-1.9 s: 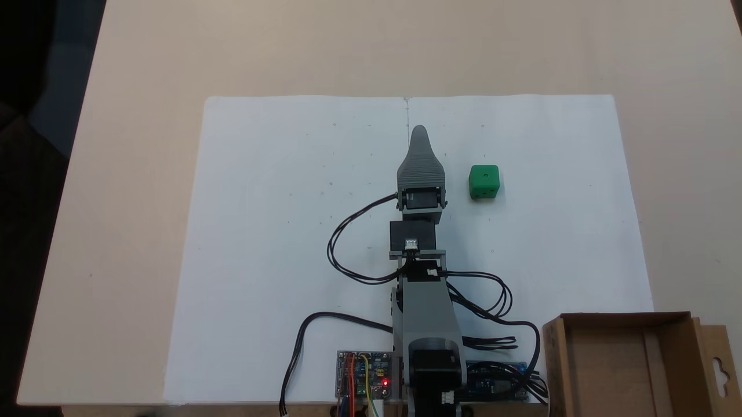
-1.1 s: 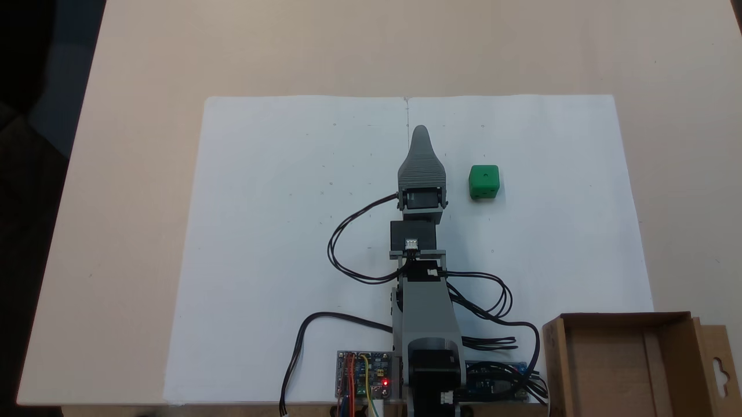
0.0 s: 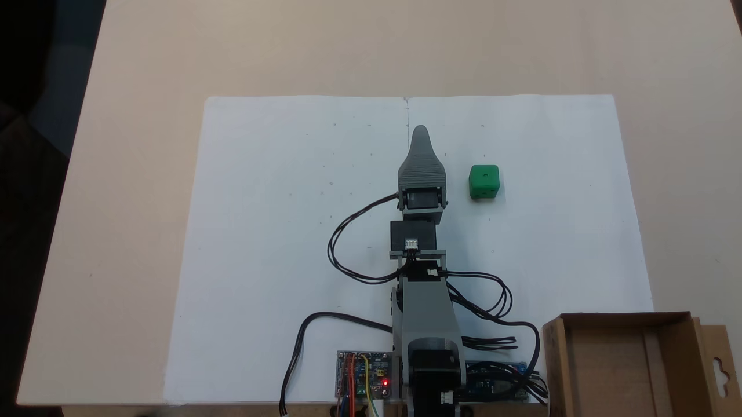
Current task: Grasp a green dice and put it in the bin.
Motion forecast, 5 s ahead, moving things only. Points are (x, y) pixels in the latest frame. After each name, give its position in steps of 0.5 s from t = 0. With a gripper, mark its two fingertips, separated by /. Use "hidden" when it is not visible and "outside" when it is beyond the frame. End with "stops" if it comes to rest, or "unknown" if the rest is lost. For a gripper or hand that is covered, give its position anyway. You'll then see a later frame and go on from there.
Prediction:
gripper: (421, 129)/(416, 141) (422, 125)/(417, 136) (435, 74)/(429, 103) (469, 81)/(458, 120) (486, 120)/(472, 156) (529, 123)/(513, 158) (518, 141)/(512, 178) (509, 139)/(505, 176) (497, 139)/(495, 174) (498, 140)/(491, 175) (496, 144)/(487, 177)

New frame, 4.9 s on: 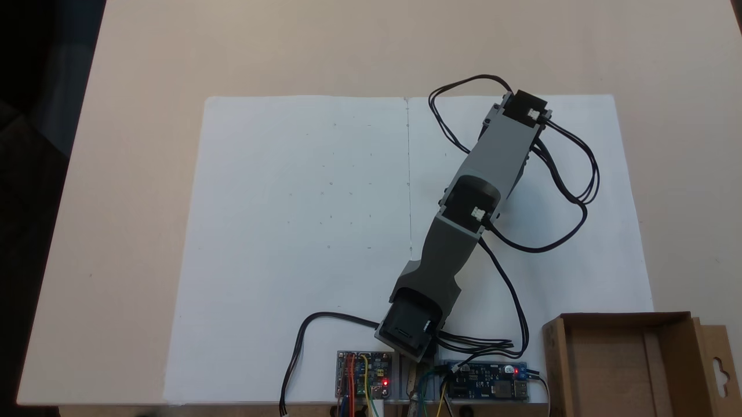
gripper: (498, 143)/(489, 176) (494, 144)/(488, 177) (488, 150)/(485, 183) (489, 148)/(486, 180) (488, 150)/(486, 180) (484, 155)/(483, 179) (485, 157)/(483, 178) (488, 156)/(487, 178) stops

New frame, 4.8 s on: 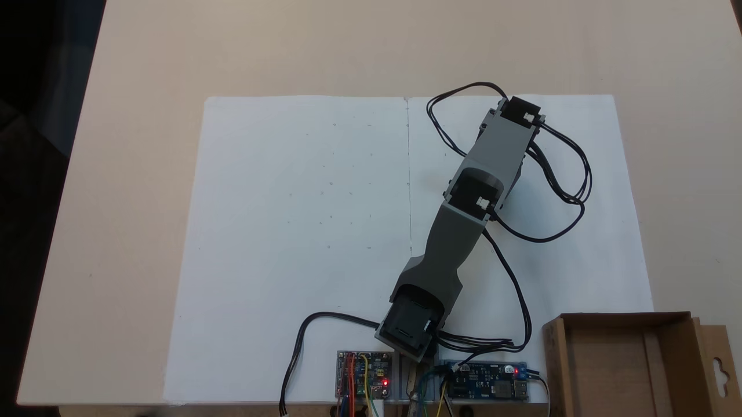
green dice: hidden hidden hidden hidden hidden (638, 378) (628, 390) stops
gripper: (491, 155)/(487, 176) (501, 149)/(498, 166) (624, 139)/(610, 157) outside/(713, 310) (704, 346)/(675, 348) (702, 342)/(646, 347) outside/(694, 193) (559, 33)/(537, 77) (424, 120)/(420, 157) (415, 159)/(412, 190) (429, 140)/(424, 166)

